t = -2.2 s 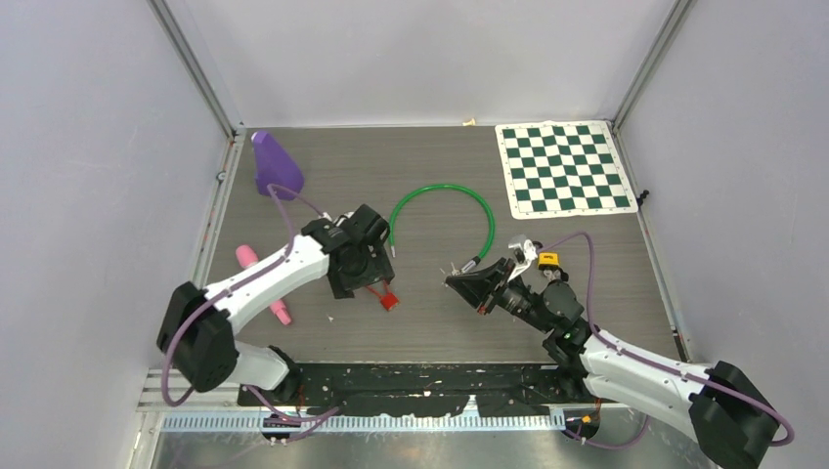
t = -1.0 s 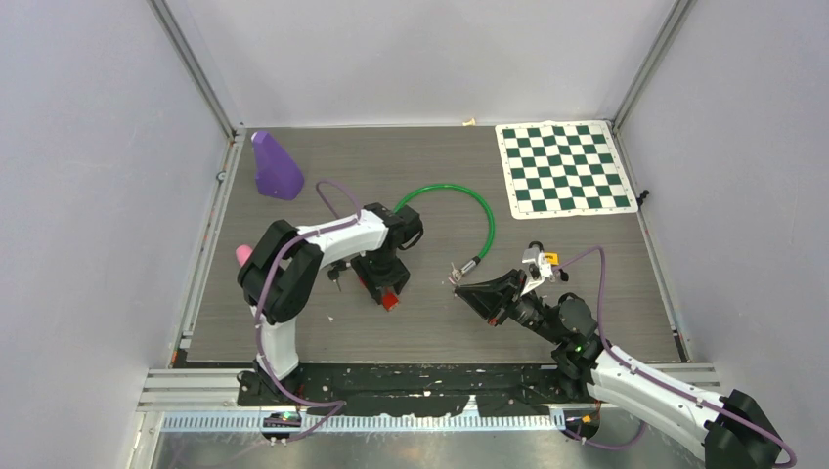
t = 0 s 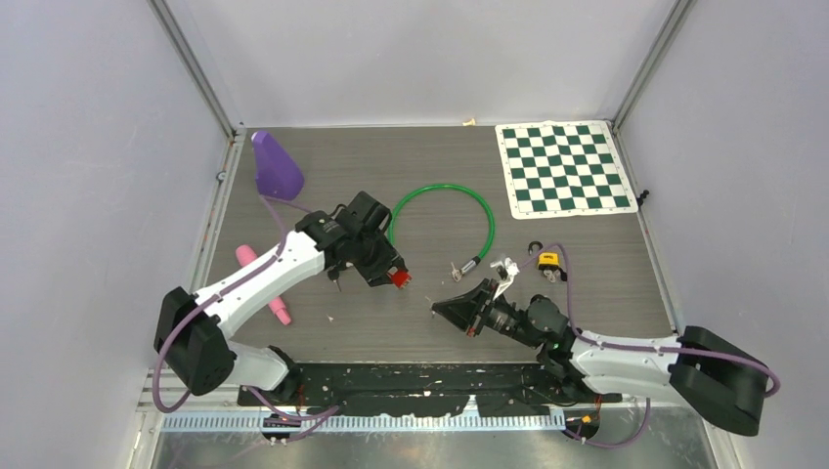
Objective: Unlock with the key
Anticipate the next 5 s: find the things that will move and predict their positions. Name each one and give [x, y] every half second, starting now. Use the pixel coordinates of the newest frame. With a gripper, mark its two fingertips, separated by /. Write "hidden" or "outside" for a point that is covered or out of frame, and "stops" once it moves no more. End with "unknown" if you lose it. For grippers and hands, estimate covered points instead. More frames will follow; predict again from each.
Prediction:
red cable padlock: [392, 269] [395, 268] [397, 266] [399, 264] [397, 263] [396, 261] [395, 257] [393, 222] [389, 198] [382, 206] [380, 210]
small silver key: [430, 306] [425, 300] [421, 295] [417, 290] [414, 289] [412, 287] [411, 284] [410, 251] [400, 227] [398, 236] [398, 239]
robot's left gripper: [392, 279]/[403, 269] [399, 278]/[410, 267] [401, 277]/[411, 266] [400, 278]/[410, 267] [399, 276]/[409, 266] [396, 274]/[407, 264] [394, 271]/[405, 261] [396, 239]/[406, 229] [388, 212]/[397, 201] [384, 221]/[392, 209] [380, 222]/[388, 211]
robot's right gripper: [434, 303]/[434, 303] [425, 288]/[425, 287] [421, 288]/[421, 288] [419, 288]/[420, 288] [417, 286]/[417, 285] [413, 285]/[413, 285] [409, 285]/[410, 285] [415, 251]/[415, 251] [401, 228]/[401, 227] [401, 235]/[401, 235] [400, 239]/[400, 239]

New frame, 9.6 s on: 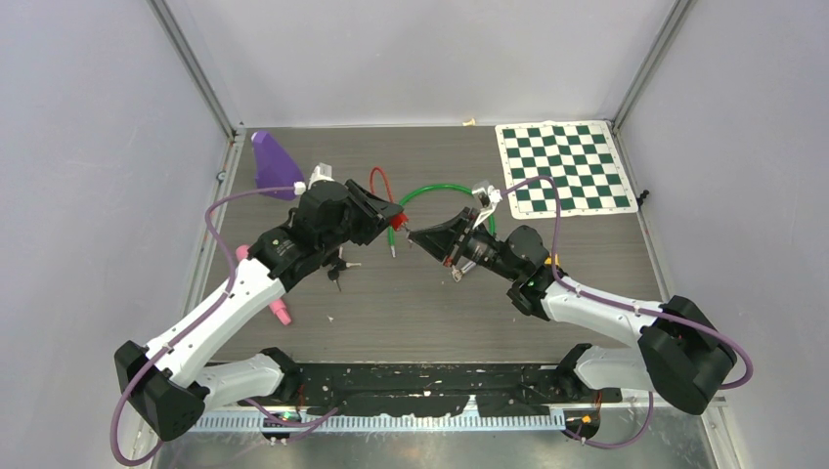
robot's right gripper: [412, 232]/[412, 232] [411, 233]/[411, 233] [410, 234]/[410, 234] [410, 235]/[410, 235] [411, 231]/[411, 231] [407, 229]/[407, 229] [406, 229]/[406, 229] [407, 224]/[407, 224] [411, 219]/[409, 221] [432, 218]/[429, 225] [416, 234]/[427, 214]

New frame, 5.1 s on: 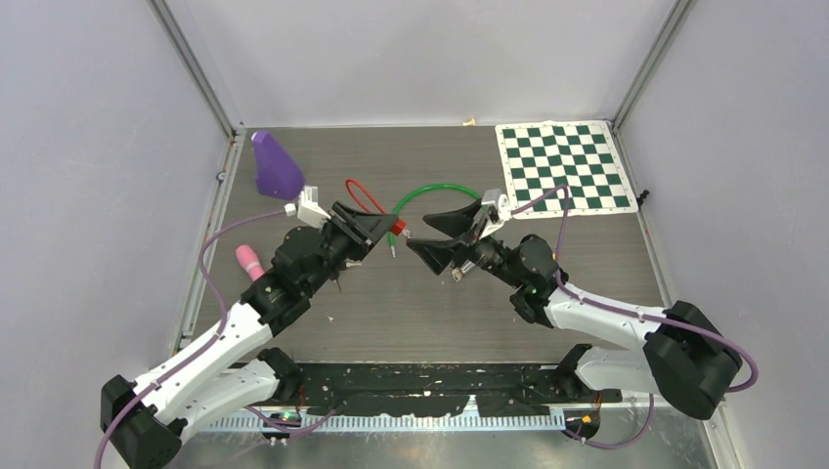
red cable padlock: [380, 210] [386, 212] [389, 211] [391, 209] [392, 211] [391, 221] [386, 238] [384, 236] [393, 230] [407, 224] [421, 218]
robot's left gripper: [389, 222]/[394, 215] [394, 226]/[399, 219] [396, 226]/[401, 219] [375, 220]/[383, 208] [384, 221]/[391, 212] [382, 221]/[383, 219] [368, 234]/[369, 233] [372, 225]/[373, 224] [374, 222]/[376, 221] [322, 221]/[346, 209] [279, 220]/[319, 206]
robot's right gripper: [409, 240]/[424, 216] [398, 238]/[415, 214] [399, 226]/[402, 222] [406, 224]/[410, 218] [404, 227]/[408, 222] [403, 239]/[407, 233] [404, 259]/[407, 252] [397, 254]/[401, 248] [388, 258]/[392, 253] [407, 259]/[411, 254] [430, 247]/[435, 243]

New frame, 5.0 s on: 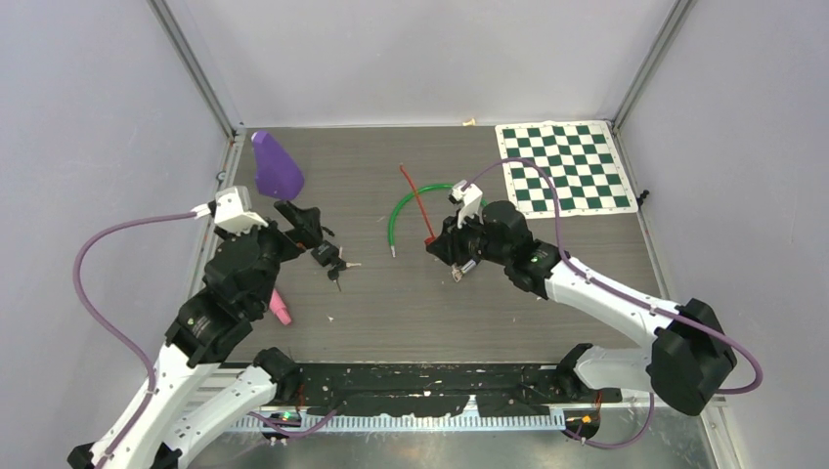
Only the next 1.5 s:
red cable padlock: [422, 218] [407, 232] [392, 246] [380, 258]
robot's left gripper: [276, 221]/[317, 207] [252, 249]/[298, 241] [233, 266]/[278, 256] [220, 270]/[263, 257]
robot's right gripper: [430, 247]/[434, 244] [398, 263]/[403, 260] [388, 287]/[411, 272] [478, 228]/[518, 225]

